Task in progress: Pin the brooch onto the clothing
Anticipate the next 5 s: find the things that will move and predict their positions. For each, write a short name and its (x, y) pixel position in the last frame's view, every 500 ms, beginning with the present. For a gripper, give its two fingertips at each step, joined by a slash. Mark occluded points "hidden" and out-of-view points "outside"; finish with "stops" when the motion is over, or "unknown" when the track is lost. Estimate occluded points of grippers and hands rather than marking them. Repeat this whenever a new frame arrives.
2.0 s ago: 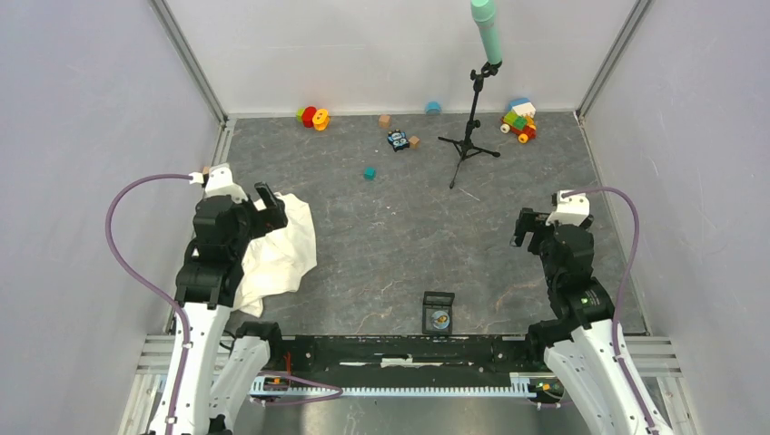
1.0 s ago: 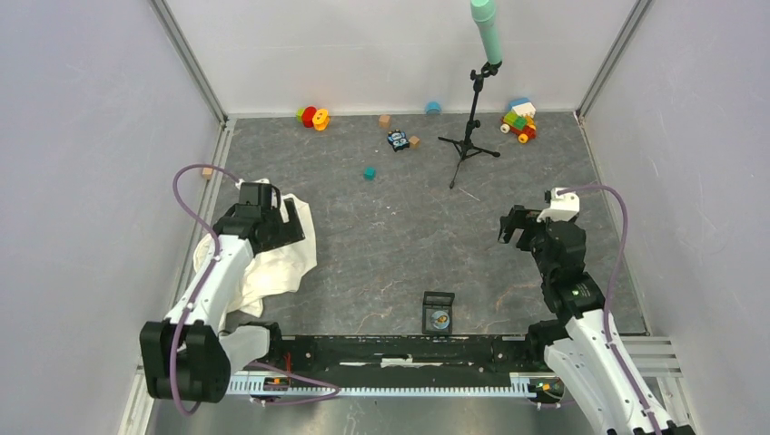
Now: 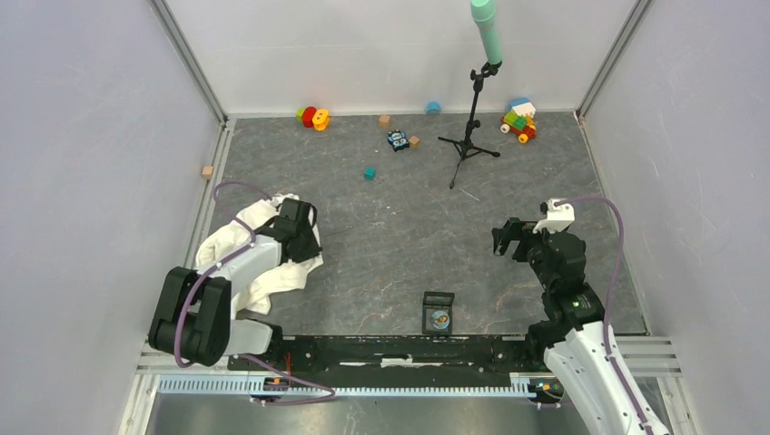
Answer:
white floral T-shirt: (261, 251) (350, 231) (405, 212) (404, 210) (404, 210) (401, 172) (407, 163) (407, 177) (390, 150) (379, 152) (387, 203)
small teal block: (369, 173) (369, 173) hidden (379, 159) (379, 159) hidden hidden hidden hidden (379, 159) hidden
robot's left gripper: (316, 253)/(317, 252) (410, 179)/(430, 176) (359, 207)/(389, 205) (341, 255)/(364, 249) (359, 253)/(373, 247) (343, 196)/(343, 196) (258, 86)/(258, 86) (274, 114)/(274, 114) (249, 74)/(249, 74) (270, 193)/(291, 187) (294, 230)/(314, 219)
robot's right gripper: (494, 229)/(527, 230) (495, 243)/(528, 244) (475, 248)/(504, 244) (446, 254)/(465, 249) (447, 246)/(461, 243) (467, 170)/(467, 170) (577, 95)/(577, 95) (552, 115)/(552, 115) (487, 91)/(487, 91) (491, 191)/(515, 193) (472, 195)/(505, 194)

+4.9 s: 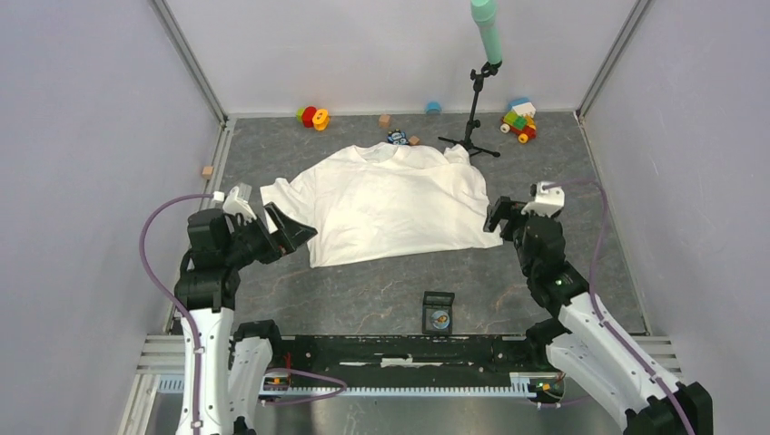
robot's left gripper: (293, 240)/(314, 229) (297, 210)/(314, 198) (311, 175)/(324, 167) (314, 172)/(324, 166) (316, 169)/(322, 166) (323, 172)/(323, 172) (382, 199)/(382, 199) (418, 262)/(418, 262) (396, 197)/(419, 200) (328, 175)/(352, 163) (320, 183)/(342, 169)
robot's right gripper: (489, 206)/(523, 210) (419, 205)/(444, 197) (415, 223)/(437, 214) (436, 237)/(457, 229) (441, 243)/(461, 236) (444, 245)/(464, 238) (441, 239)/(464, 231) (439, 239)/(462, 231) (445, 241)/(472, 236) (441, 212)/(463, 211) (431, 209)/(448, 209)

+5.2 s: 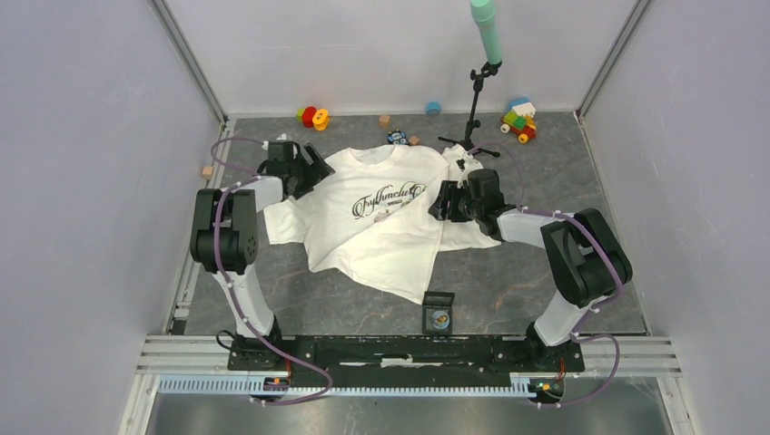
white floral T-shirt: (381, 216) (370, 225) (364, 229) (361, 228) (358, 226) (350, 226) (343, 229) (367, 232) (385, 233) stops
robot's left gripper: (312, 187)/(332, 171) (292, 217)/(310, 196) (285, 227)/(304, 205) (326, 173)/(350, 160) (350, 163)/(367, 156) (338, 164)/(338, 164) (293, 173)/(293, 173) (263, 185)/(263, 185) (272, 174)/(289, 155) (322, 172)/(344, 157) (318, 186)/(339, 171)
robot's right gripper: (431, 210)/(447, 210) (422, 205)/(432, 204) (413, 211)/(423, 209) (418, 208)/(431, 207) (409, 203)/(416, 201) (424, 205)/(425, 205) (453, 207)/(453, 207) (513, 206)/(513, 206) (512, 196)/(538, 200) (509, 259)/(533, 264) (517, 261)/(517, 261)

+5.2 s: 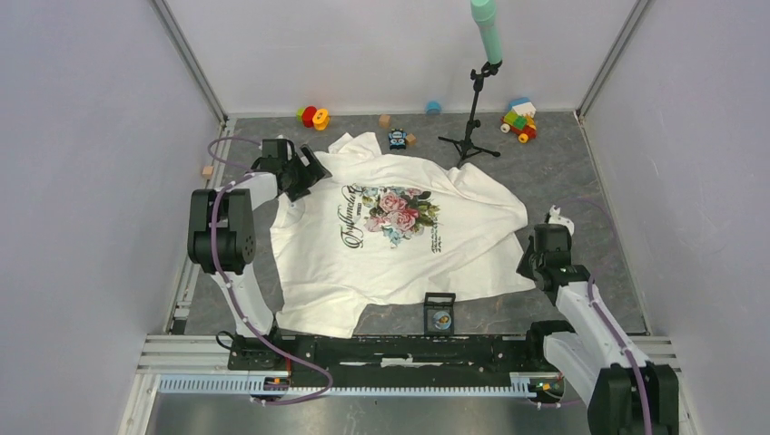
white floral T-shirt: (386, 233) (389, 235) (390, 236) (390, 236) (390, 236) (391, 235) (398, 233) (407, 232) stops
robot's left gripper: (309, 191)/(329, 175) (302, 192)/(322, 175) (315, 174)/(338, 159) (312, 173)/(338, 163) (310, 183)/(337, 174) (310, 183)/(337, 174) (310, 184)/(336, 175) (310, 186)/(336, 176) (300, 210)/(329, 203) (294, 212)/(324, 206) (294, 210)/(324, 204)
robot's right gripper: (525, 265)/(525, 265) (539, 278)/(539, 278) (507, 216)/(535, 222) (458, 173)/(475, 172) (455, 167)/(465, 167) (459, 171)/(459, 171) (480, 148)/(480, 148) (486, 146)/(508, 146) (457, 186)/(484, 179) (439, 276)/(460, 265) (443, 300)/(464, 290)

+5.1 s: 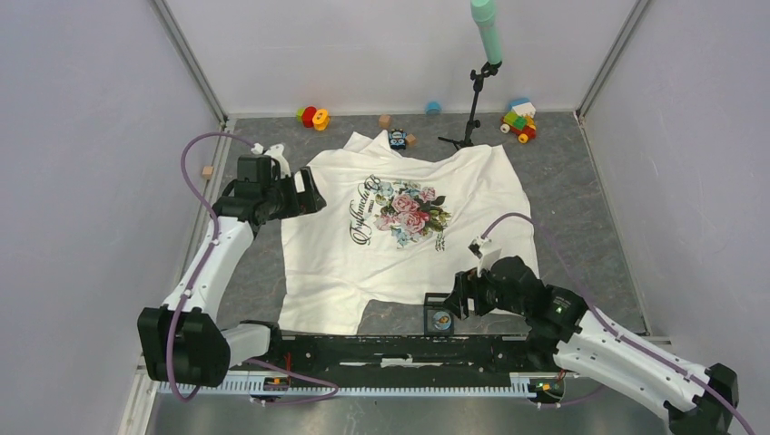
robot's left gripper: (294, 208)/(324, 202) (294, 195)/(324, 189) (296, 199)/(325, 193) (298, 200)/(327, 193) (298, 201)/(327, 195) (299, 202)/(328, 195) (299, 202)/(328, 196) (302, 204)/(331, 198) (332, 214)/(355, 207) (352, 229)/(370, 218) (367, 230)/(373, 226)
robot's right gripper: (443, 304)/(463, 294) (436, 325)/(460, 315) (434, 323)/(458, 313) (432, 321)/(455, 312) (433, 323)/(457, 314) (440, 320)/(453, 315) (442, 314)/(443, 314) (426, 303)/(426, 303) (393, 249)/(393, 249) (376, 237)/(376, 237) (371, 235)/(371, 235)

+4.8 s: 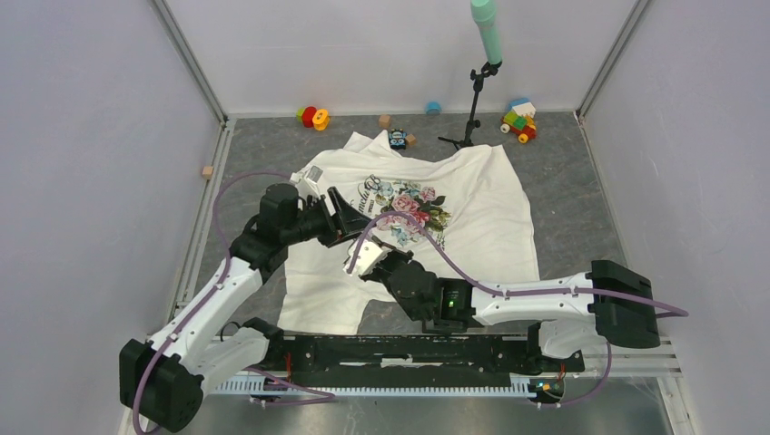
round brooch: hidden hidden hidden (369, 238) (369, 255) (374, 262) (381, 252) (381, 247) (381, 250) (381, 265) (384, 275)
robot's left gripper: (361, 231)/(375, 222) (369, 227)/(371, 226) (371, 223)/(371, 223) (370, 229)/(370, 229) (375, 248)/(375, 248) (378, 251)/(378, 251) (376, 242)/(383, 253) (379, 245)/(380, 246) (380, 247)/(380, 247) (378, 263)/(378, 263) (383, 274)/(383, 274)
robot's right gripper: (373, 235)/(373, 235) (369, 236)/(369, 236) (362, 246)/(387, 216) (381, 231)/(396, 204) (377, 254)/(379, 242) (378, 255)/(378, 254) (382, 249)/(382, 249) (386, 241)/(386, 241) (386, 243)/(387, 240) (383, 256)/(383, 243) (381, 265)/(381, 261)

